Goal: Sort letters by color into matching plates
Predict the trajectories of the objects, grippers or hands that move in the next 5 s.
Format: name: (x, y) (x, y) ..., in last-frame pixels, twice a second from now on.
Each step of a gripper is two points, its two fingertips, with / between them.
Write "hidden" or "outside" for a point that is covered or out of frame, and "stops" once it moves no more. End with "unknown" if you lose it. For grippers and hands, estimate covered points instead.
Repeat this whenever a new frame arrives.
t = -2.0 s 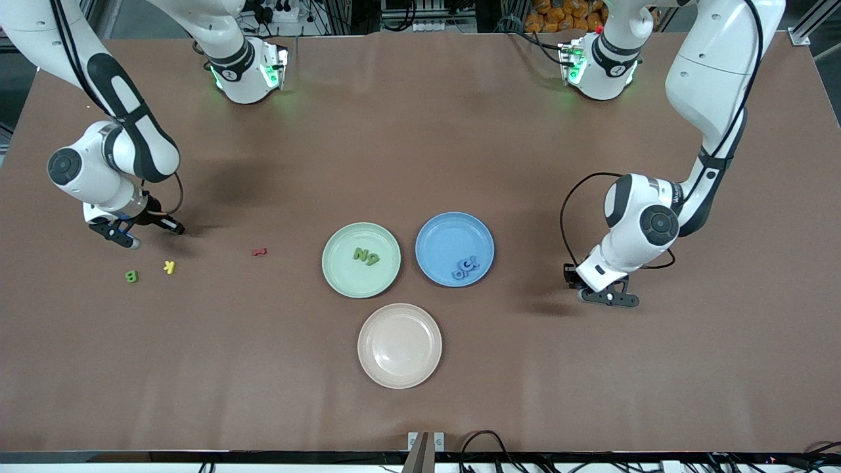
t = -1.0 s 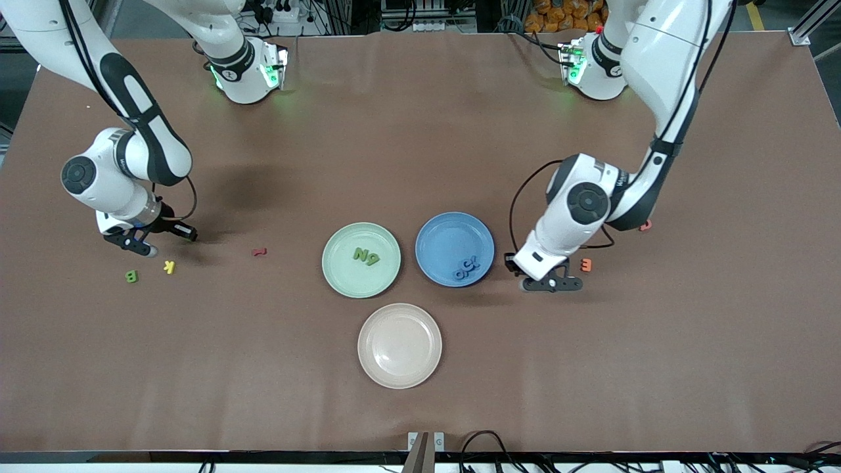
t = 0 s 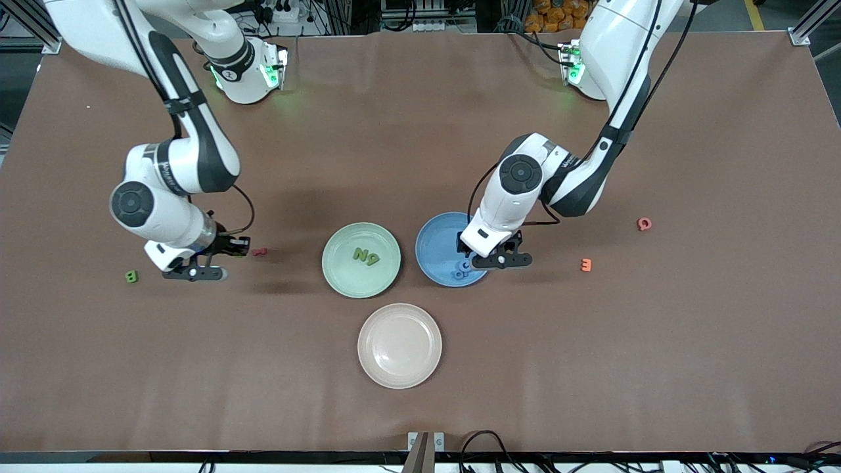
robot's left gripper: (466, 254)/(493, 253) (512, 274)/(548, 272) (598, 290)/(635, 289) (655, 276)/(695, 276) (662, 220)/(704, 221) (636, 187)/(679, 189) (656, 178)/(703, 180) (704, 179)/(756, 180) (711, 161)/(766, 165) (703, 172)/(759, 177) (700, 171)/(753, 174)
robot's right gripper: (232, 252)/(243, 252) (283, 246)/(294, 245) (321, 249)/(332, 248) (339, 250)/(351, 250) (318, 256)/(352, 256) (263, 280)/(299, 275) (196, 297)/(234, 288) (140, 301)/(178, 289) (105, 277)/(141, 262) (96, 269)/(131, 253) (105, 275)/(139, 260)

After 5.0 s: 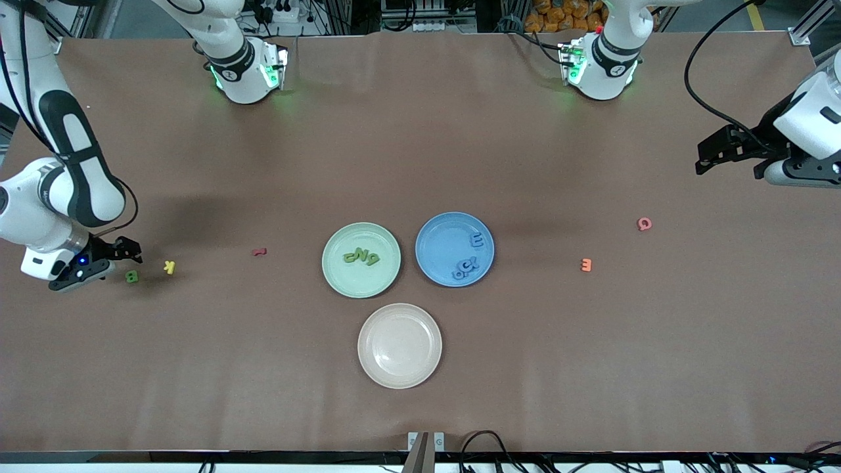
robot's right gripper: (105, 276)/(139, 260) (113, 286)/(147, 271) (116, 286)/(150, 272) (113, 284)/(147, 270) (115, 281)/(144, 269) stops

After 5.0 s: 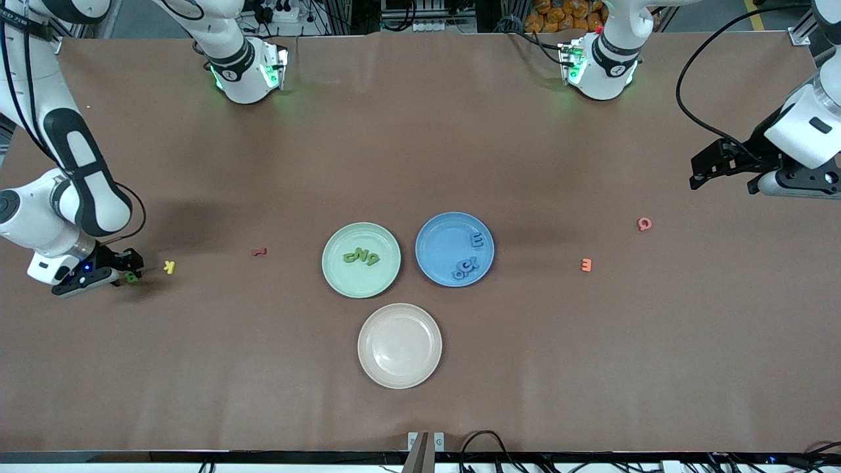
green letter B: (130, 277) (128, 278) (125, 280) (124, 280) (125, 281) (124, 282) (134, 281) (170, 285) (201, 284) hidden (344, 250)
robot's right gripper: (118, 282)/(139, 274) (119, 282)/(136, 276) (120, 283)/(134, 277) (120, 283)/(132, 279) (120, 284)/(131, 280) (119, 285)/(129, 281) (129, 282)/(140, 279) (171, 285)/(182, 284) (219, 284)/(229, 285) (275, 272)/(285, 274) (327, 251)/(337, 253)

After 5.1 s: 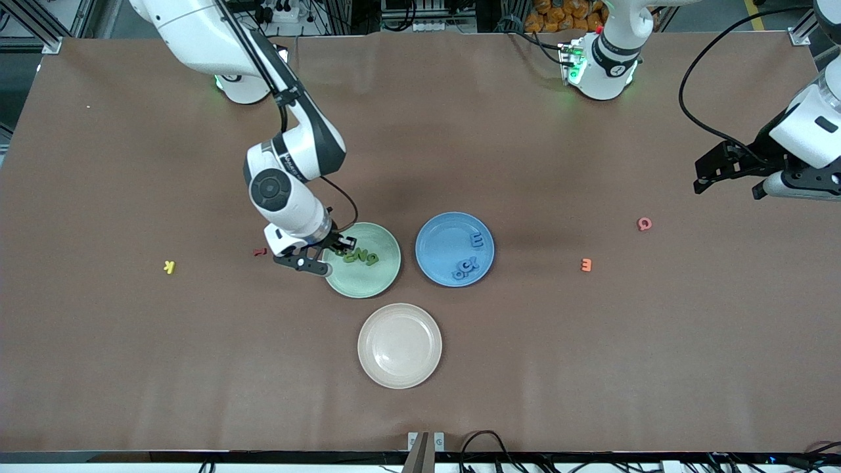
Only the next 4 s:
robot's right gripper: (335, 248)/(345, 250) (337, 244)/(358, 249) (286, 265)/(321, 270) (203, 273)/(241, 277) (114, 266)/(156, 272) (59, 225)/(106, 232) (26, 190)/(78, 198) (32, 163)/(85, 172) (39, 168)/(91, 176)

